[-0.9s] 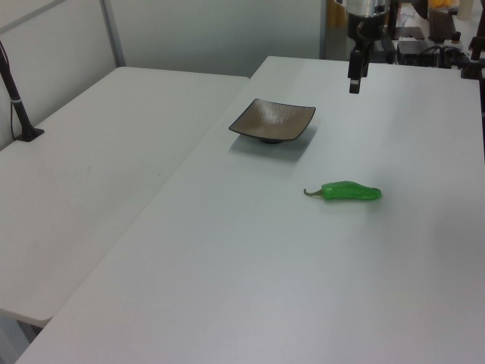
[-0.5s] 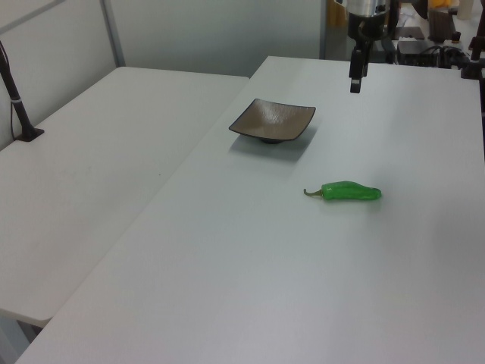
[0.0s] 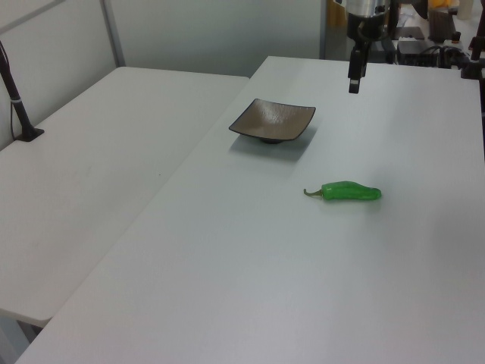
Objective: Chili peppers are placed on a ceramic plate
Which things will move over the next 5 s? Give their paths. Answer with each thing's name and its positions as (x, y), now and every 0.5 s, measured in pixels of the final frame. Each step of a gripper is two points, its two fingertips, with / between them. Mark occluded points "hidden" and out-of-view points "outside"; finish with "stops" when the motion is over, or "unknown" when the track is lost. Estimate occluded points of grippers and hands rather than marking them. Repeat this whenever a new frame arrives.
green chili pepper: (347, 191) (347, 191) (347, 191) (347, 191) (347, 191) (347, 191) (347, 192) (346, 192) (331, 176) (310, 154) (297, 136)
gripper: (361, 78)/(355, 93) (363, 87)/(359, 103) (361, 112)/(359, 130) (361, 143)/(360, 160) (349, 167)/(348, 185) (346, 177)/(346, 196) (344, 184)/(345, 201) (344, 192)/(344, 199) (331, 178)/(331, 186) (307, 151)/(306, 158) (291, 136)/(293, 144)

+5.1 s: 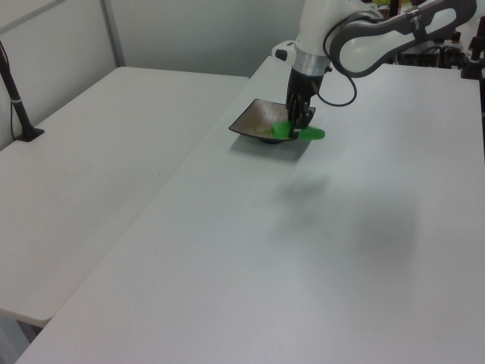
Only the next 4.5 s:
green chili pepper: (295, 132) (277, 121) (262, 114) (267, 119) (272, 122) stops
gripper: (290, 129)/(294, 137) (273, 116)/(276, 125) (258, 112)/(260, 122) (256, 100)/(261, 120) (256, 95)/(261, 120) (255, 88)/(260, 113) (279, 91)/(282, 113) (313, 104)/(312, 123) (340, 90)/(332, 108) (358, 82)/(349, 98)

